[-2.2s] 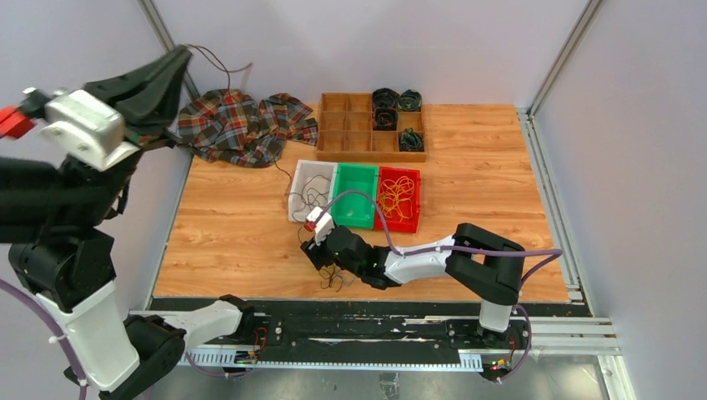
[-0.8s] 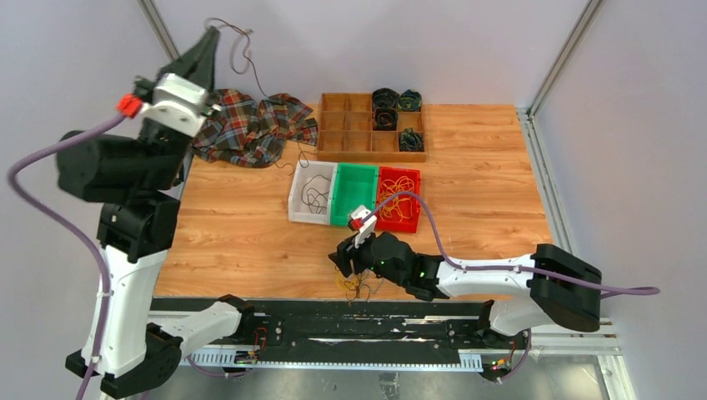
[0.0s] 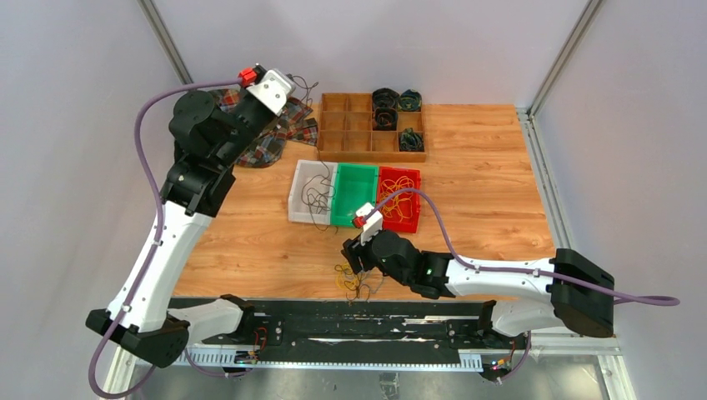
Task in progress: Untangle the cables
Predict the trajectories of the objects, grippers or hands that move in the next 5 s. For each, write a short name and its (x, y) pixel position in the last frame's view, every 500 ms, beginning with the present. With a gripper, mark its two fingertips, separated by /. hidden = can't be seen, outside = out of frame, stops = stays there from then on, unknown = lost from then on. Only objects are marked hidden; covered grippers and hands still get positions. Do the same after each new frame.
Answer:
long dark brown cable: (317, 155) (308, 140) (297, 117) (271, 97) (259, 87) (312, 76) (304, 126) (316, 110) (315, 115) (315, 161) (310, 182)
robot's left gripper: (292, 77)/(292, 77) (303, 77)/(303, 77) (269, 19)/(269, 19) outside outside outside (294, 26)/(294, 26) (298, 36)/(298, 36) (300, 51)/(300, 51) (307, 87)/(307, 87) (304, 128)/(304, 128)
robot's right gripper: (342, 250)/(358, 236) (349, 248)/(366, 235) (352, 248)/(369, 236) (353, 249)/(370, 237) (351, 251)/(367, 239) (353, 252)/(369, 241) (359, 254)/(375, 243) (360, 253)/(375, 243) (362, 253)/(377, 243) stops

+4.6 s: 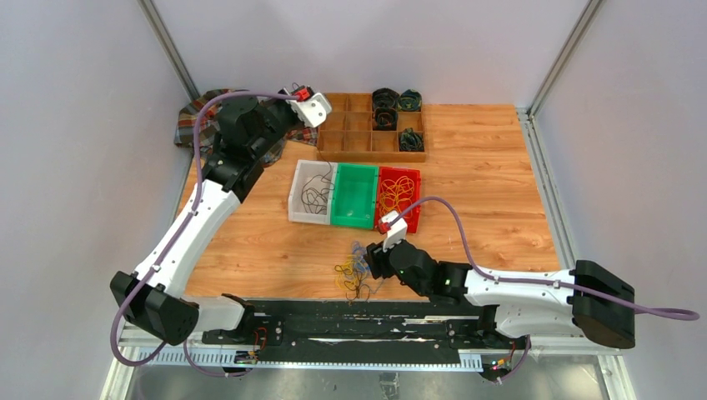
long dark brown cable: (315, 166) (308, 189) (310, 192) stops
robot's left gripper: (304, 89)/(304, 89) (303, 145)/(303, 145) (327, 169)/(327, 169) (307, 172)/(307, 172) (317, 173)/(317, 173) (310, 153)/(323, 177) (330, 232)/(333, 257) (342, 253)/(340, 274) (342, 256)/(342, 257) (340, 249)/(338, 265) (342, 262)/(341, 271)
robot's right gripper: (364, 255)/(380, 245) (366, 257)/(381, 247) (366, 258)/(382, 248) (366, 260)/(381, 251) (366, 259)/(381, 250) (373, 255)/(391, 245) (388, 260)/(405, 252) (392, 262)/(408, 255) (389, 260)/(404, 253) (379, 256)/(395, 248) (382, 255)/(397, 248)

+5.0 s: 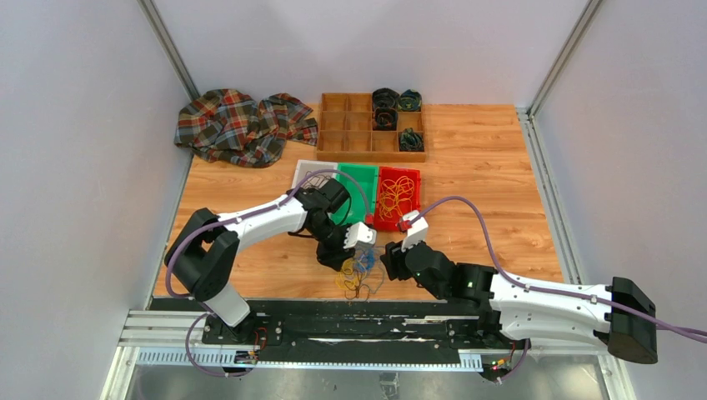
short dark brown cable: (362, 283) (357, 268) (352, 257) (343, 259) (340, 258) (339, 257) (340, 257) (338, 255) (333, 249) (328, 237) (330, 204)
yellow cable: (347, 277) (344, 268) (341, 260) (334, 264) (333, 267) (333, 269) (333, 270) (333, 269) (333, 269) (332, 267) (331, 260)
blue cable: (366, 264) (360, 262) (353, 261) (347, 263) (344, 265) (344, 266) (343, 266) (341, 266) stops
robot's left gripper: (343, 261)/(341, 270) (343, 263)/(343, 263) (339, 242)/(339, 242) (334, 247)/(334, 247) (332, 253)/(332, 253) (332, 255)/(332, 255) (330, 254)/(330, 254) (332, 246)/(332, 246) (334, 243)/(334, 243) (336, 221)/(336, 221) (320, 170)/(320, 170)
robot's right gripper: (382, 256)/(396, 248) (385, 256)/(399, 250) (364, 254)/(383, 241) (351, 253)/(370, 237) (340, 246)/(356, 233) (335, 252)/(350, 238) (345, 243)/(346, 242) (344, 253)/(358, 240) (333, 239)/(349, 228) (331, 237)/(344, 229) (346, 249)/(357, 243)

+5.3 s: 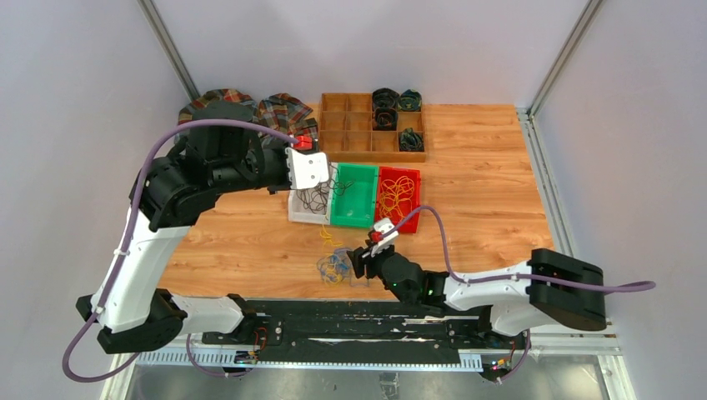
short dark brown cable: (330, 187) (331, 187) (322, 175) (317, 163) (315, 183) (315, 190) stops
yellow cable: (330, 256) (332, 269) (333, 272) (335, 272) (335, 271) (342, 271) (351, 270) (354, 259) (349, 244) (347, 232) (332, 228)
blue cable: (337, 266) (336, 268) (336, 268) (337, 266) (338, 266) (346, 267) (356, 267) (356, 267) (352, 263) (348, 258) (340, 251)
robot's left gripper: (317, 163)/(317, 163) (318, 162)/(318, 162) (308, 151)/(308, 151) (307, 135)/(307, 135) (307, 156)/(307, 156) (309, 181)/(309, 181) (309, 163)/(319, 192) (335, 216)/(335, 247) (344, 226)/(345, 250) (346, 226)/(346, 226) (339, 218)/(339, 218)
robot's right gripper: (347, 250)/(364, 240) (316, 237)/(337, 220) (331, 242)/(332, 242) (350, 259)/(350, 258) (351, 256)/(353, 255) (357, 252)/(372, 242) (376, 242)/(384, 237) (359, 228)/(359, 228) (338, 219)/(339, 219) (339, 225)/(351, 214) (341, 248)/(359, 230)

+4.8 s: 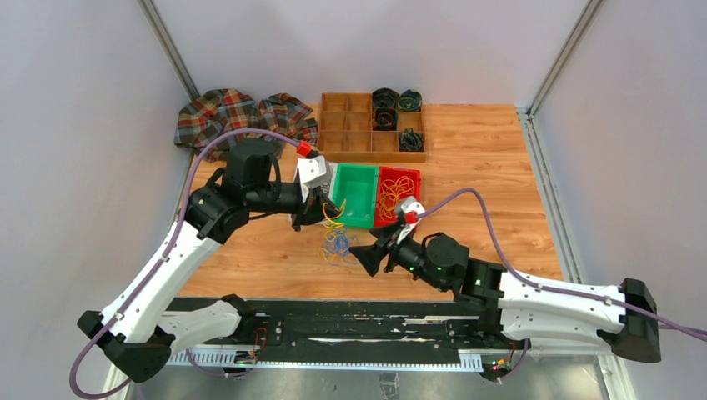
yellow cable: (334, 227) (328, 232) (312, 191) (294, 164) (295, 166) (296, 168) (294, 166) (296, 163) (299, 159) (307, 167) (309, 190)
blue cable: (340, 246) (338, 263) (347, 261) (340, 250) (337, 250) (335, 250) (335, 252) (340, 258) (347, 265) (352, 271) (352, 271)
robot's left gripper: (341, 215)/(341, 215) (337, 213)/(337, 213) (324, 166)/(324, 166) (301, 119)/(301, 119) (308, 129)/(308, 129) (308, 131)/(308, 131) (302, 131)/(302, 131) (282, 96)/(282, 96) (282, 88)/(282, 88) (309, 133)/(309, 133) (316, 153)/(316, 153)
robot's right gripper: (350, 247)/(368, 230) (320, 234)/(332, 222) (339, 262)/(347, 254) (343, 266)/(356, 255) (333, 231)/(352, 211) (315, 225)/(330, 206) (332, 220)/(333, 219) (369, 268)/(369, 267) (351, 263)/(367, 249) (333, 221)/(353, 197) (312, 201)/(314, 197)

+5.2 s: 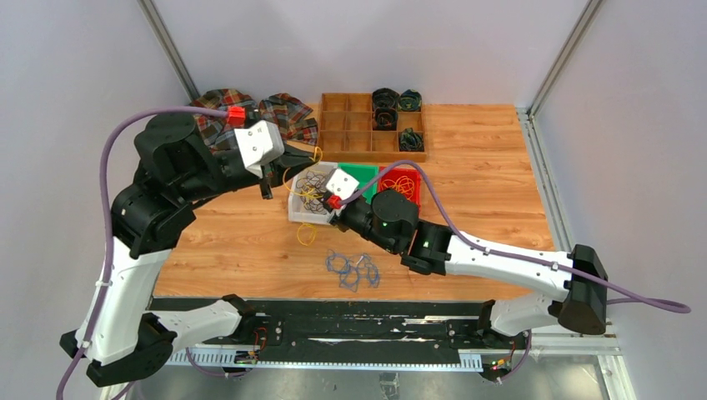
yellow cable: (307, 196) (332, 187) (363, 190) (395, 195) stops
robot's left gripper: (319, 158)/(319, 158) (325, 160)/(325, 160) (335, 145)/(347, 176) (306, 166)/(320, 197) (278, 162)/(297, 191) (267, 159)/(288, 187) (265, 158)/(287, 187) (267, 163)/(287, 192) (269, 168)/(288, 198) (286, 198)/(300, 225) (316, 232)/(327, 249)
robot's right gripper: (315, 194)/(316, 194) (350, 183)/(351, 182) (371, 177)/(372, 176) (407, 171)/(408, 171) (411, 167)/(412, 167) (410, 160)/(411, 160) (409, 162)/(410, 162) (406, 173)/(413, 169) (402, 171)/(420, 161) (403, 178)/(405, 177) (397, 191)/(410, 185)

